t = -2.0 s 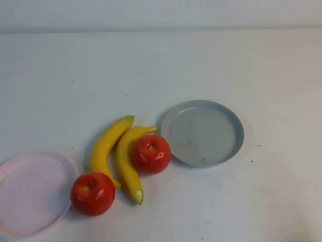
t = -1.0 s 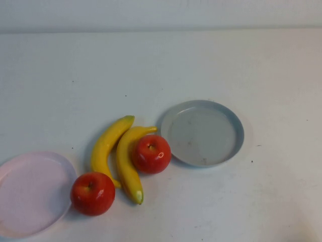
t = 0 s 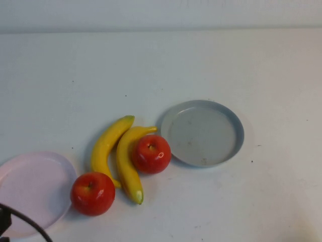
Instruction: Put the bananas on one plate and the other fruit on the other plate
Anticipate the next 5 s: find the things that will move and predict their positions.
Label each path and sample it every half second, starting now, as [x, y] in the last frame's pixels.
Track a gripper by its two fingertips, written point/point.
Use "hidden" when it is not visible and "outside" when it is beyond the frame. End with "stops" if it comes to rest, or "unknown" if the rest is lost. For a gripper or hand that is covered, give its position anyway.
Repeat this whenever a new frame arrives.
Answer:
red apple: [93, 194] [93, 194] [93, 194] [93, 194] [93, 194] [93, 194] [93, 194] [89, 188] [73, 169] [60, 173] [47, 177]
robot's left gripper: [2, 217]/[2, 217] [48, 182]/[48, 182] [101, 190]/[101, 190] [78, 174]/[107, 197] [72, 169]/[102, 189] [81, 173]/[109, 192] [81, 177]/[109, 197] [84, 178]/[107, 195] [45, 153]/[74, 164] [21, 167]/[55, 176] [57, 136]/[91, 147]

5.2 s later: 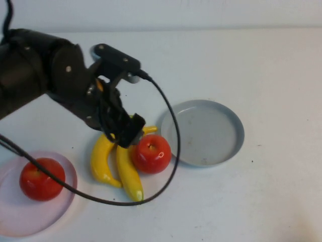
red apple: [42, 179] [41, 181] [42, 180] [42, 180] [42, 180] [42, 180] [46, 179] stops
red apple: [151, 154] [151, 154] [150, 153] [149, 146] [106, 137] [27, 183] [6, 209] [14, 210] [16, 213] stops
robot's left gripper: [108, 120]/[136, 139] [141, 133]/[164, 155] [143, 138]/[165, 160] [144, 140]/[163, 159] [107, 113]/[134, 130] outside/[21, 168] outside/[19, 199] outside/[28, 203] outside/[4, 181] outside outside

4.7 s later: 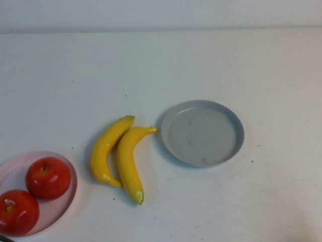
robot's right gripper: outside outside outside outside outside outside outside [318, 185]/[318, 185] [183, 172]/[183, 172] [123, 173]/[139, 166] [122, 167]/[140, 160]

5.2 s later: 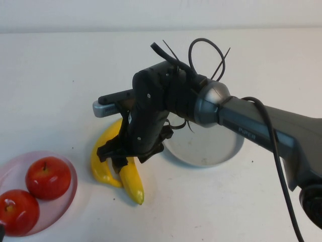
yellow banana: [130, 161] [133, 161] [139, 160] [204, 129] [216, 125] [215, 129] [213, 132] stops
yellow banana: [107, 150] [107, 150] [107, 150] [107, 150] [107, 150] [107, 150] [107, 150] [107, 150] [125, 143] [157, 133] [188, 123]
robot's right gripper: [118, 167]/[139, 159] [121, 172]/[140, 164] [129, 172]/[144, 166] [191, 128]/[206, 125] [206, 134]/[221, 133] [180, 126]/[204, 123] [99, 145]/[122, 141] [87, 149]/[110, 145] [103, 167]/[123, 161] [116, 143]/[131, 138] [173, 134]/[189, 134]

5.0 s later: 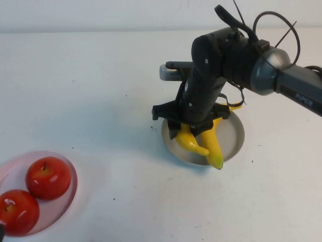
yellow banana: [188, 123] [186, 129] [186, 132] stops
robot's right gripper: [173, 134]/[189, 134] [169, 134]/[189, 134] [180, 108]/[188, 106] [256, 148]/[256, 148] [297, 182]/[297, 181] outside outside stops

